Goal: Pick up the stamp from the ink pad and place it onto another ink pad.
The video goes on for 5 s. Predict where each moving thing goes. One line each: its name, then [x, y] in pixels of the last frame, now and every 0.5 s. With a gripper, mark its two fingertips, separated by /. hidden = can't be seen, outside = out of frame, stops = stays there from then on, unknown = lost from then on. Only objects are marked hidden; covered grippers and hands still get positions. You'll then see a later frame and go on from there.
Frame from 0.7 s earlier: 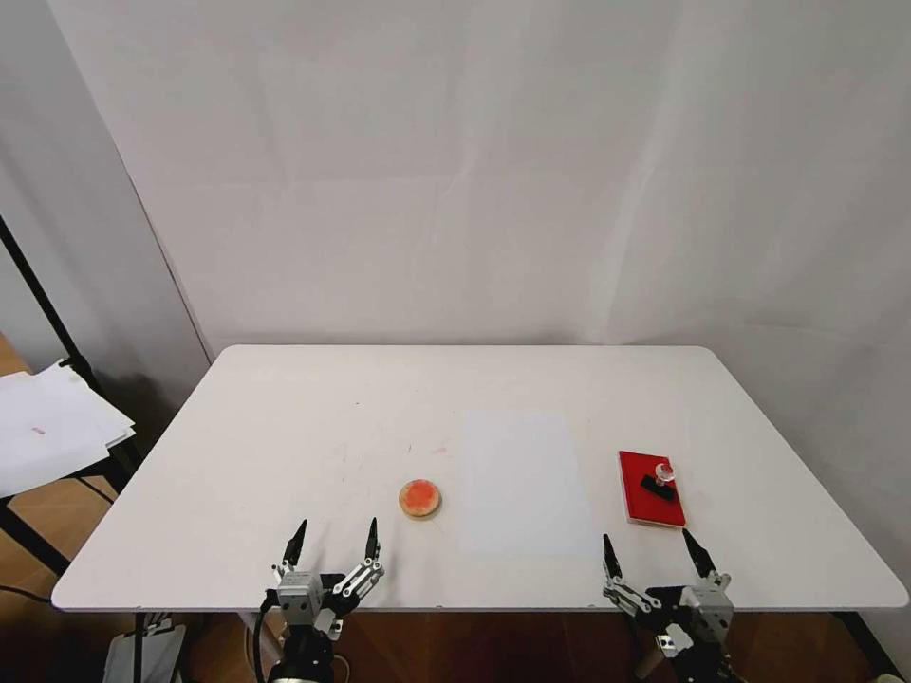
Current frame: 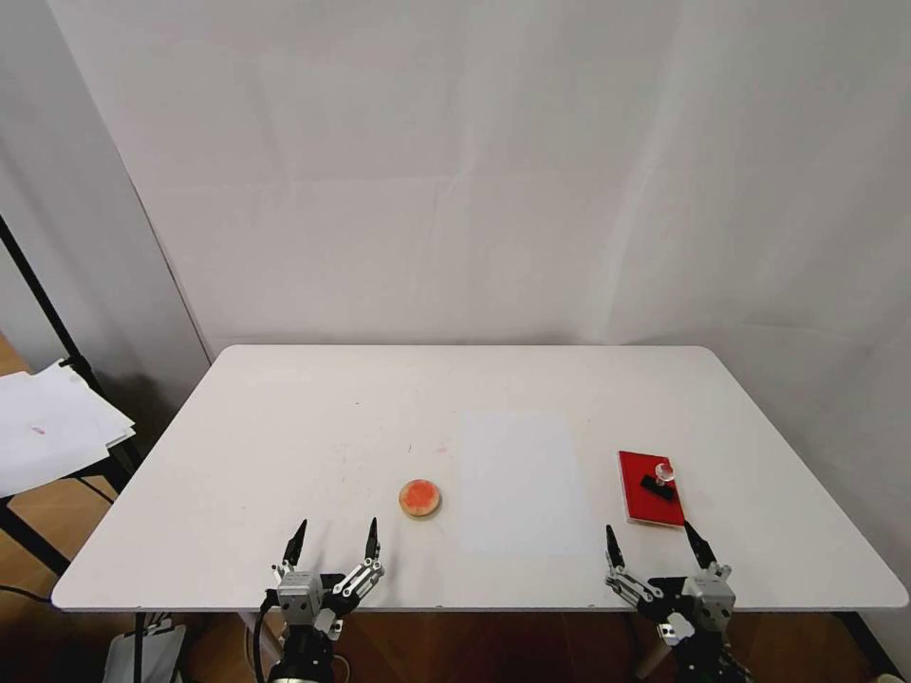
black stamp with clear knob: [660, 482] [660, 482] [660, 482] [644, 483] [605, 485] [565, 486] [542, 485] [525, 484] [500, 473] [448, 479] [413, 483]
right gripper: [608, 525]/[685, 521] [622, 504]/[683, 501] [635, 482]/[680, 481] [629, 471]/[661, 471] [593, 475]/[615, 475] [557, 479]/[570, 479] [534, 479]/[545, 478] [517, 478]/[528, 477] [492, 467]/[503, 465] [440, 473]/[451, 471] [404, 478]/[416, 476]

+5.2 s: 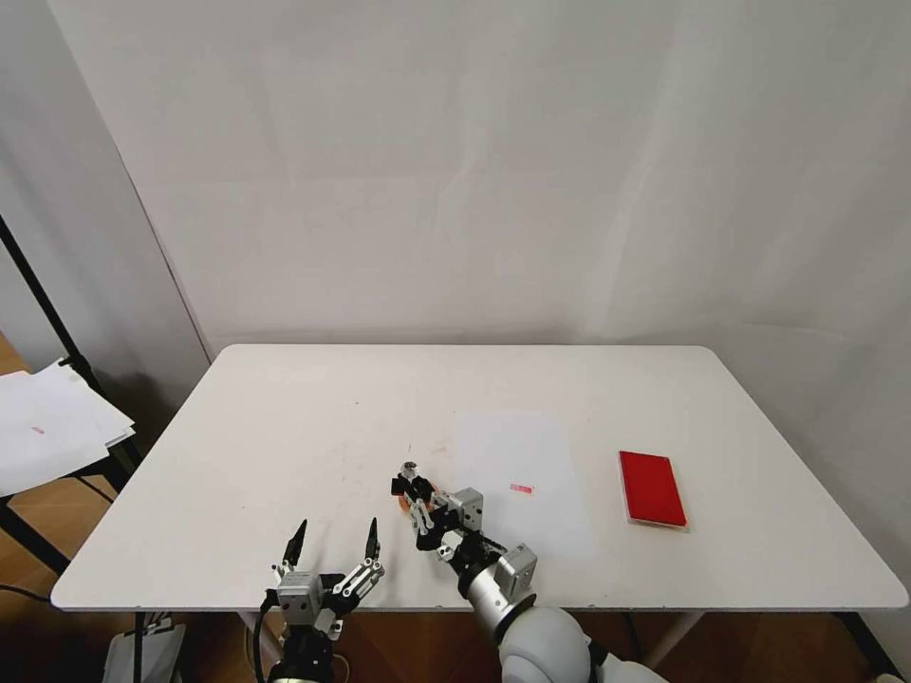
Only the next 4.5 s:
right gripper: [399, 475]/[410, 474] [405, 475]/[416, 473] [406, 479]/[420, 476] [415, 478]/[443, 467] [481, 464]/[536, 448] [523, 488]/[590, 476] [559, 521]/[635, 516] stops

